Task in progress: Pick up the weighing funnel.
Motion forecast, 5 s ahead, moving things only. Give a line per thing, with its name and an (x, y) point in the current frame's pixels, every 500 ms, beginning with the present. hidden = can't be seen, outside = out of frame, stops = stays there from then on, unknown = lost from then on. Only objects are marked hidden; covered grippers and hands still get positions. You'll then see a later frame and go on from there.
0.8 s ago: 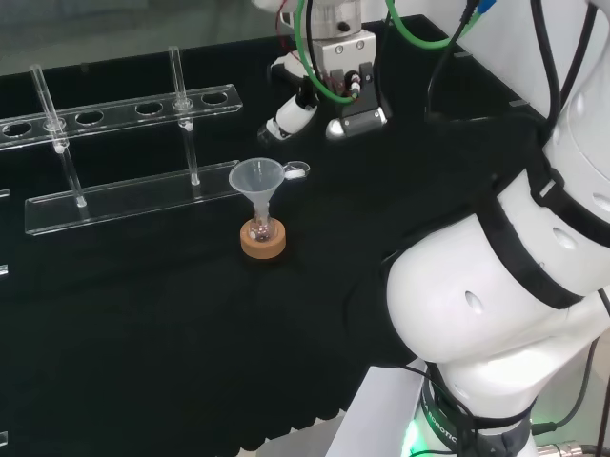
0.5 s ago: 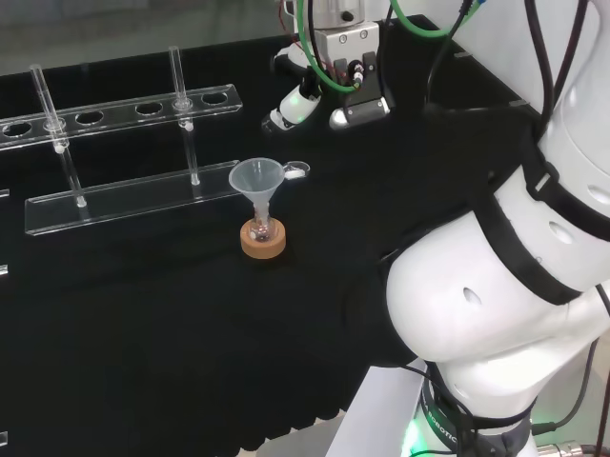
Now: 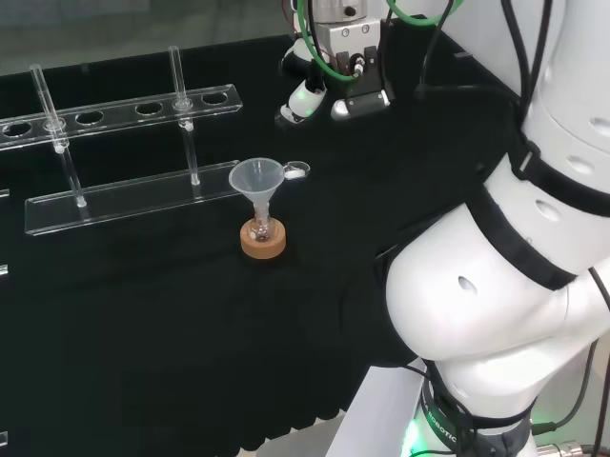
robot's hand: (293, 99) (299, 99) (300, 119) (299, 141) (301, 161) (300, 163) (295, 166) (298, 170) stops

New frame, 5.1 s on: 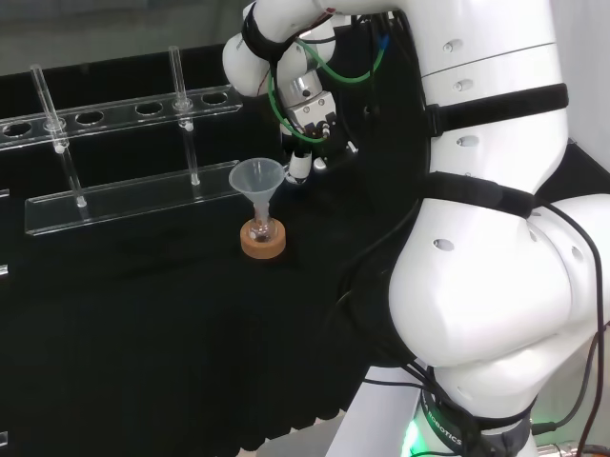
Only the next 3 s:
small glass weighing funnel: (287, 170) (287, 170) (287, 170) (287, 170) (286, 171) (288, 165) (295, 146)
robot's hand: (298, 172) (298, 171) (298, 172) (298, 173) (298, 173) (302, 170) (311, 147)

